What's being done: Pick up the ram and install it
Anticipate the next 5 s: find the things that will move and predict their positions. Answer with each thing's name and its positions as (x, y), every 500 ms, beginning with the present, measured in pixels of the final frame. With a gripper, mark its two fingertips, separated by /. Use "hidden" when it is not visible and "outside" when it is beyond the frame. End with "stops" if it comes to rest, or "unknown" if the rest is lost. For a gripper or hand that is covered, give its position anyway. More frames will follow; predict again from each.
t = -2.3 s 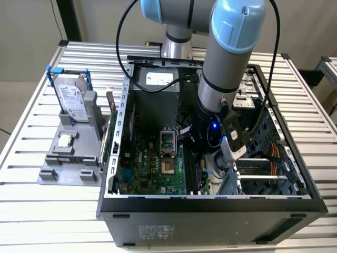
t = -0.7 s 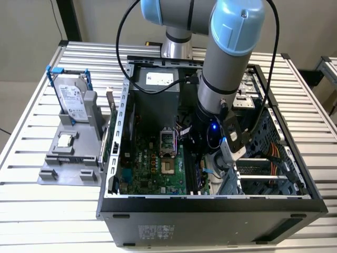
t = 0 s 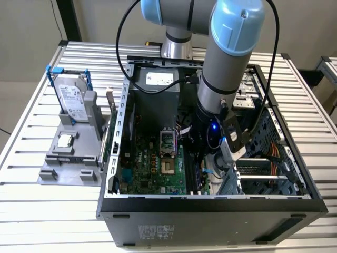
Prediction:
black robot gripper: (193, 166)/(201, 166) (194, 162)/(202, 162) (195, 160)/(202, 160) (196, 158)/(202, 158) stops

